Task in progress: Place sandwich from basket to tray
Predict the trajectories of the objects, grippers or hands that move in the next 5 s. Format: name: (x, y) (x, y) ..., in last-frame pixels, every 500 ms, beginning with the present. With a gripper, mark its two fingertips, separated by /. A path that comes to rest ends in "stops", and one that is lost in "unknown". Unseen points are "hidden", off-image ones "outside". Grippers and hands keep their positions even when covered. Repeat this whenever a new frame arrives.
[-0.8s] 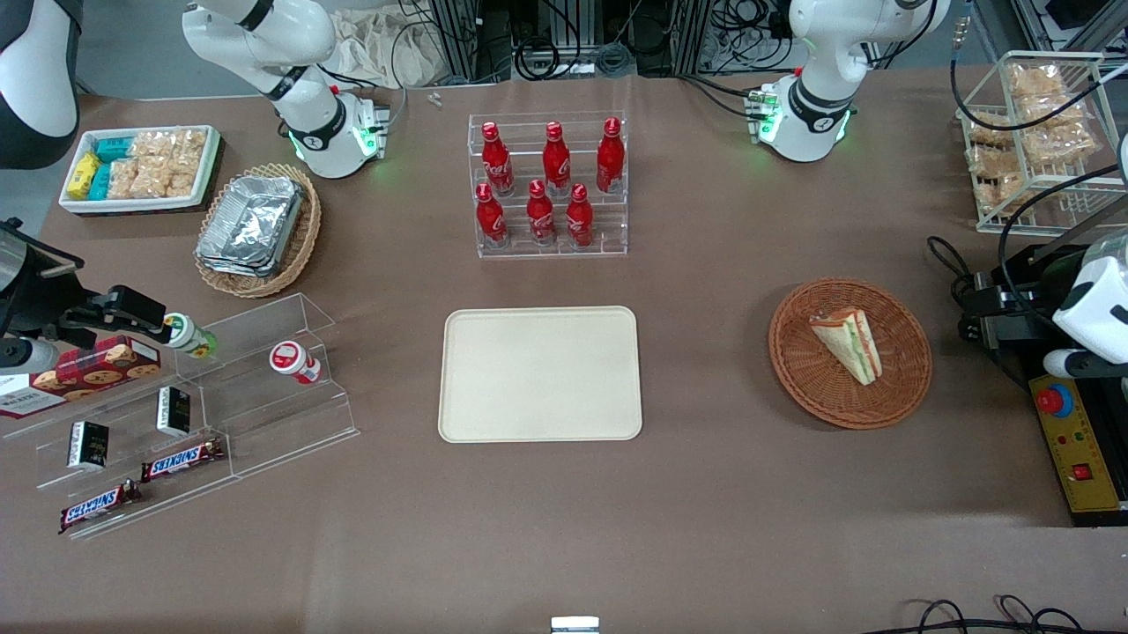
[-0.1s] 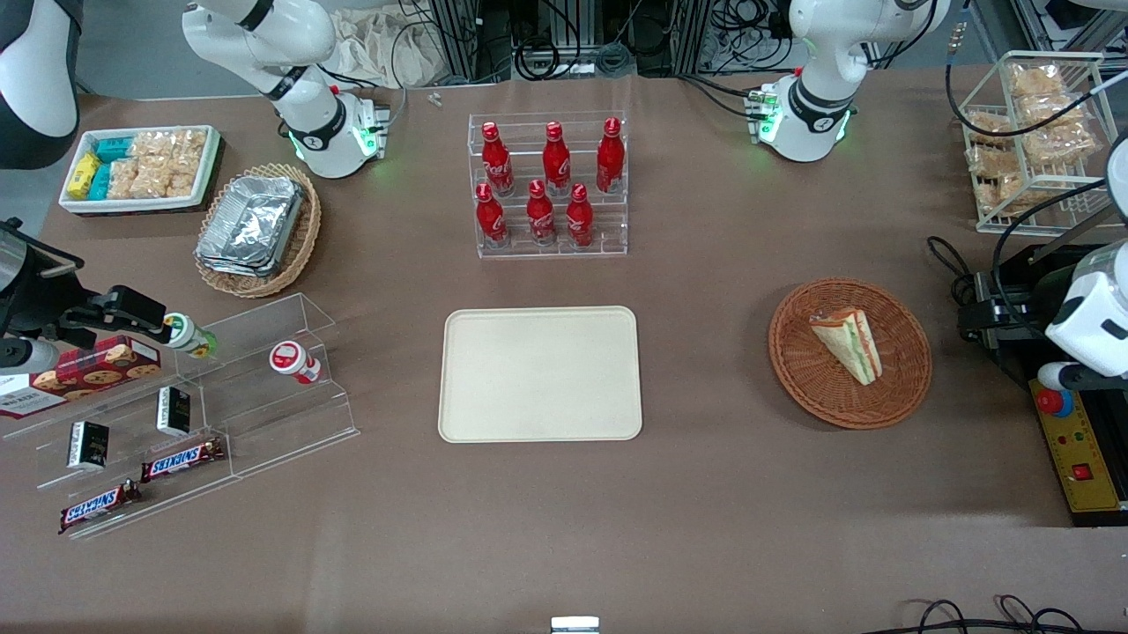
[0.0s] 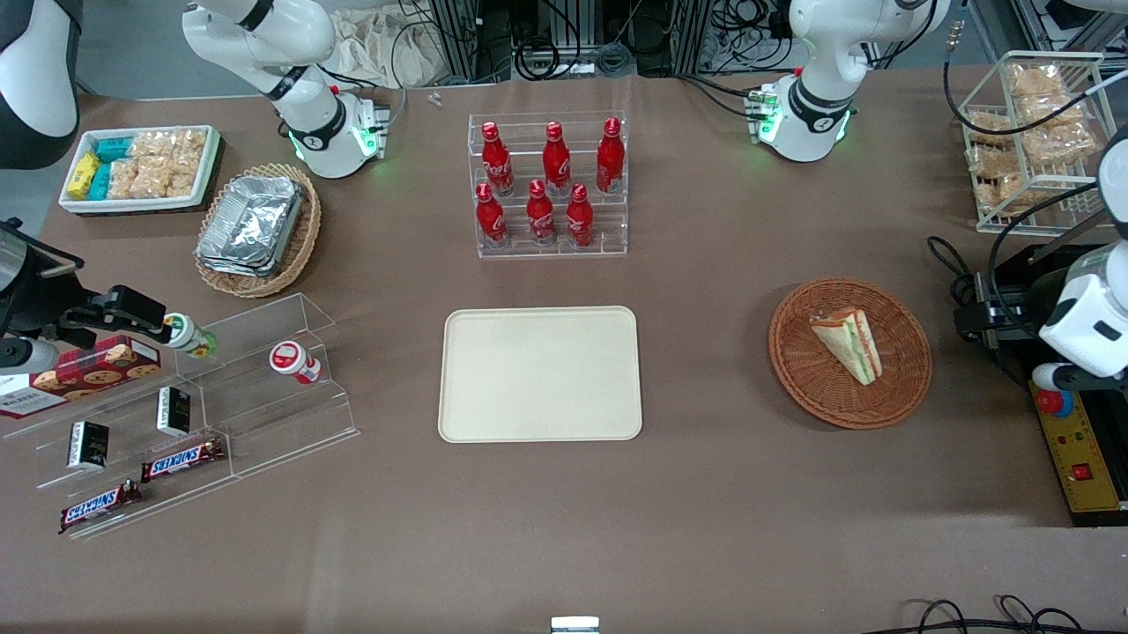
wrapped triangular sandwich: (849, 343) (849, 343) (849, 343) (849, 343) (849, 343) (849, 343) (857, 341) (871, 338) (879, 334) (807, 331) (712, 331)
gripper: (959, 327)/(1028, 322) (935, 315)/(999, 310) (921, 317)/(982, 310) (883, 325)/(936, 310) (852, 331)/(896, 309) (841, 336)/(880, 311) (839, 333)/(863, 316) (847, 326)/(857, 318) (875, 314)/(883, 309) (795, 297)/(804, 294) (703, 297)/(711, 295)

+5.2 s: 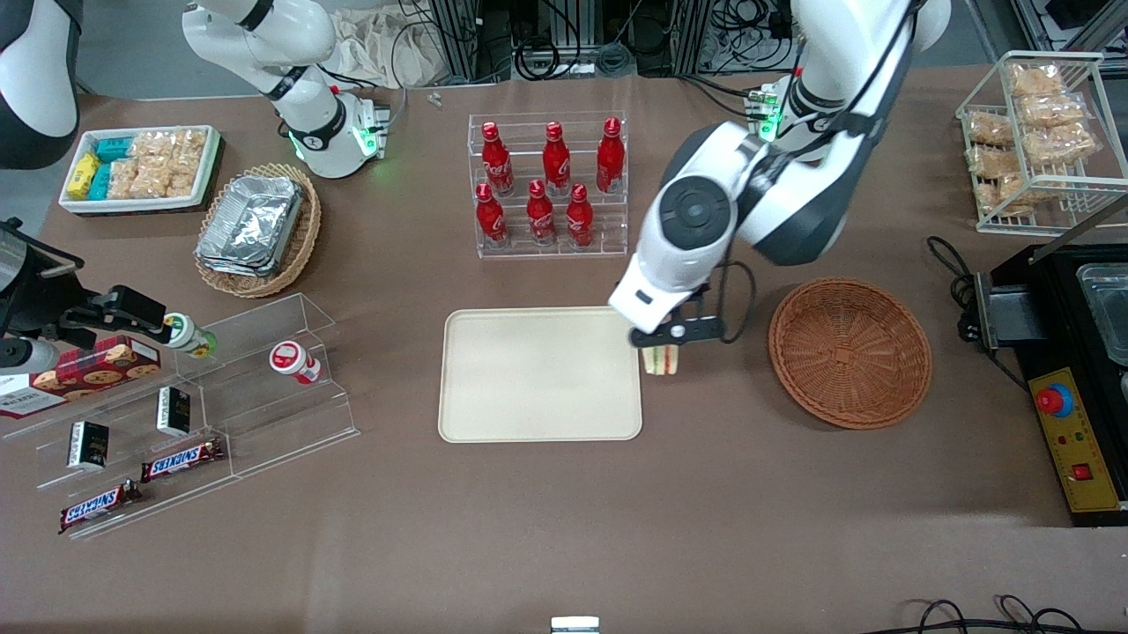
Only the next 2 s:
wrapped triangular sandwich: (659, 336) (617, 359) stops
gripper: (656, 304)/(664, 302) (611, 334)/(618, 333) (609, 342)/(616, 342) (594, 348)/(630, 343) (633, 335)/(688, 321)

